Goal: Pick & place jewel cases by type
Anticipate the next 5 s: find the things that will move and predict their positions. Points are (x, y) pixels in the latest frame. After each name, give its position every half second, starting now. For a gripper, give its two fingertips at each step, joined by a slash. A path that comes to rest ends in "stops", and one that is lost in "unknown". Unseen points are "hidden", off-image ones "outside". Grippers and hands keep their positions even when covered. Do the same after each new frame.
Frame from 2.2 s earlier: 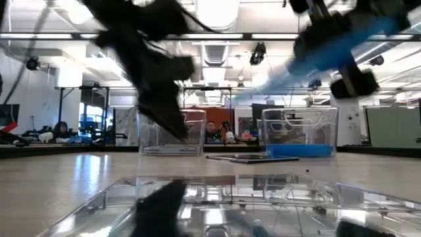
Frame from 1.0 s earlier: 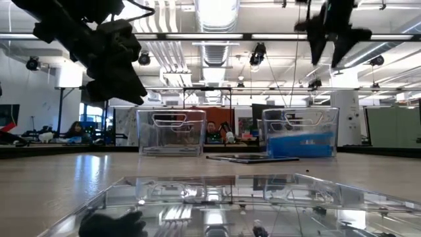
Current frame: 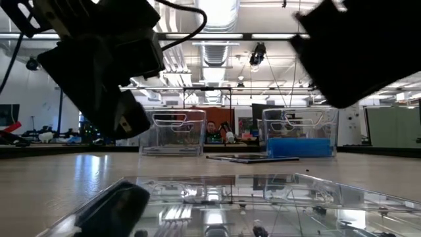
clear thick jewel case: (234, 209) (241, 196) (194, 160) (194, 160) (192, 160) (192, 161) (199, 162) (197, 165) (195, 165) (192, 166) (188, 166)
robot's left gripper: (107, 135)/(94, 120) (79, 144)/(66, 131) (168, 116)/(169, 114) (167, 146)/(168, 147) (156, 152)/(159, 151) (161, 130)/(165, 130) (159, 162)/(165, 161) (155, 126)/(159, 126) (144, 171)/(148, 170) (116, 200)/(115, 202) (111, 202)/(111, 204)
robot's right gripper: outside (224, 160)/(273, 198) (270, 101)/(302, 120) (261, 121)/(292, 139) (264, 124)/(295, 141) (266, 127)/(297, 143) (261, 125)/(293, 143) (254, 142)/(287, 165) (233, 174)/(266, 195) (215, 116)/(239, 135) (224, 133)/(255, 155)

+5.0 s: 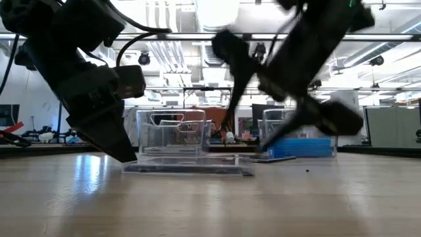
clear thick jewel case: (188, 166) (187, 166) (185, 124) (194, 152) (198, 165) (183, 166) (180, 167) (161, 167) (157, 167) stops
robot's left gripper: (111, 202)/(111, 204) (109, 204)/(110, 205) (107, 206)/(106, 207) (108, 203)/(108, 203) (142, 158)/(145, 156) (139, 159)/(143, 159) (137, 138)/(141, 137) (110, 178)/(113, 178) (82, 196)/(83, 197) (87, 176)/(89, 176) (90, 194)/(94, 192)
robot's right gripper: (224, 133)/(255, 155) (225, 187)/(259, 205) (200, 90)/(223, 113) (187, 133)/(213, 156) (205, 135)/(229, 153) (130, 114)/(155, 150) (221, 124)/(245, 139) (197, 165)/(225, 185) (192, 153)/(219, 176) (206, 156)/(234, 175) (192, 168)/(219, 189)

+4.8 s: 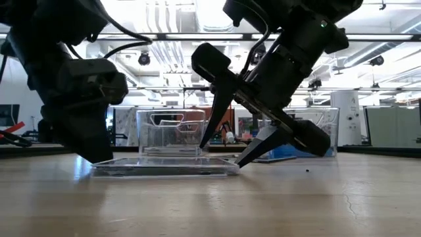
clear thick jewel case: (165, 167) (144, 168) (142, 170) (140, 172) (138, 174) (117, 151) (117, 107) (117, 112) (143, 105) (169, 98) (181, 102)
robot's left gripper: (92, 186)/(97, 183) (83, 204)/(85, 204) (75, 209)/(76, 208) (66, 214)/(68, 211) (70, 218)/(70, 215) (73, 219)/(71, 217) (83, 214)/(81, 212) (90, 211)/(90, 208) (98, 206)/(100, 204) (97, 172)/(98, 168) (88, 126)/(89, 122)
robot's right gripper: (207, 171)/(235, 190) (183, 135)/(207, 158) (193, 132)/(218, 155) (197, 165)/(223, 181) (185, 147)/(210, 165) (182, 104)/(204, 128) (150, 31)/(167, 64) (146, 68)/(169, 101) (165, 99)/(181, 117) (178, 106)/(180, 109) (198, 59)/(199, 61)

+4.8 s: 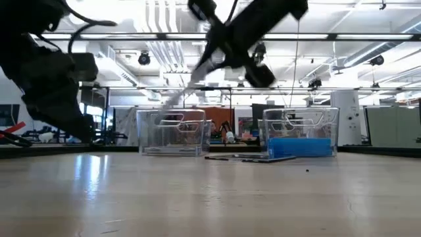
clear thick jewel case: (184, 93) (176, 116) (171, 135) (172, 145) stops
slim black-edged jewel case: (251, 159) (251, 159) (251, 159) (251, 159) (251, 159) (232, 162) (214, 166) (210, 157) (218, 142) (225, 121) (203, 113)
robot's left gripper: (87, 139)/(88, 137) (94, 125)/(96, 122) (104, 125)/(109, 122) (97, 139)/(101, 136) (94, 142)/(97, 136) (116, 139)/(119, 132) (144, 174)/(150, 165) (155, 163)/(160, 155) (175, 133)/(178, 122) (186, 128)/(186, 127) (168, 66)/(168, 66)
robot's right gripper: (192, 79)/(194, 81) (186, 93)/(187, 94) (197, 111)/(208, 117) (229, 127)/(243, 125) (242, 159)/(259, 160) (211, 103)/(227, 110) (259, 150)/(284, 164) (239, 159)/(260, 180) (238, 156)/(258, 178) (254, 157)/(277, 182) (353, 155)/(390, 191)

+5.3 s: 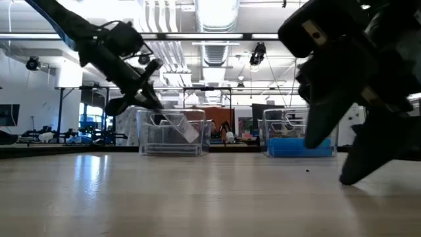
slim black-edged jewel case: (178, 123) (172, 142) stops
robot's left gripper: (161, 109)/(162, 108) (120, 86)/(124, 82) (102, 16)/(101, 3) (100, 32)/(95, 19) (105, 79)/(102, 68) (105, 69)/(101, 57) (104, 69)/(101, 57) (97, 62)/(91, 49) (105, 68)/(98, 64) (107, 74)/(101, 70) (107, 75)/(101, 70)
robot's right gripper: (315, 151)/(347, 182) (279, 114)/(302, 139) outside (307, 0)/(295, 22) (321, 37)/(311, 58) (374, 37)/(355, 62) (387, 8)/(363, 36) (384, 18)/(361, 45) (384, 17)/(361, 44) (383, 18)/(361, 45) outside

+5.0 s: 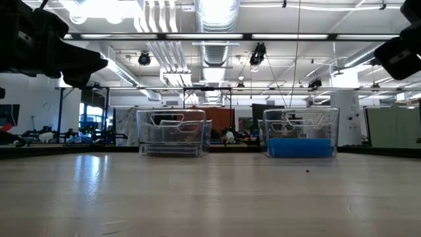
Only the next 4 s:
robot's right gripper: outside outside (408, 16)/(371, 30) (408, 16)/(371, 29) (408, 16)/(371, 30) (359, 40)/(340, 49) (341, 54)/(329, 61) stops

